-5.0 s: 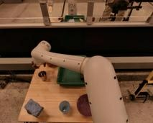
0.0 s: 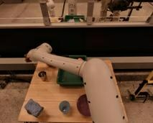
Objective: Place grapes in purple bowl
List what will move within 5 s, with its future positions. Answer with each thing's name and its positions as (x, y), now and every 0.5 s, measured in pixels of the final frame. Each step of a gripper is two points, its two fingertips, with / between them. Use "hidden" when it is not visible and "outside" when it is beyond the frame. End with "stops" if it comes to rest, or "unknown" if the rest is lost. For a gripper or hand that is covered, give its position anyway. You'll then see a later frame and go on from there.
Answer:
bunch of dark red grapes: (28, 58) (27, 58) (27, 57) (27, 58) (31, 61) (36, 65) (38, 69) (43, 76) (53, 85) (65, 93) (76, 101)
robot's right gripper: (30, 57)/(27, 55) (29, 57)/(27, 54) (29, 57)/(26, 53) (28, 56)/(25, 53) (33, 59)/(32, 59) (37, 63)/(37, 63) (39, 66)/(39, 66) (45, 73)/(44, 72) (57, 82)/(56, 81) (70, 94)/(69, 93) (79, 101)/(79, 99)

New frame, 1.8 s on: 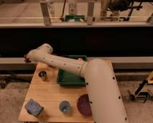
bunch of dark red grapes: (28, 59) (35, 64) (37, 67) (40, 73) (49, 82) (60, 90) (72, 98) (78, 101) (82, 102) (85, 104) (88, 105)
robot's right gripper: (29, 57)/(28, 56) (37, 63)/(36, 62) (38, 64)/(38, 63) (42, 71)/(41, 70) (52, 78)/(52, 77) (65, 90)/(65, 89) (77, 100)/(77, 99) (81, 100)/(81, 99) (84, 107)/(84, 98) (84, 109)/(86, 89) (85, 105)/(87, 91)

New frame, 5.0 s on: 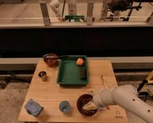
robot's right gripper: (85, 105)/(87, 91) (84, 100)/(85, 96) stops

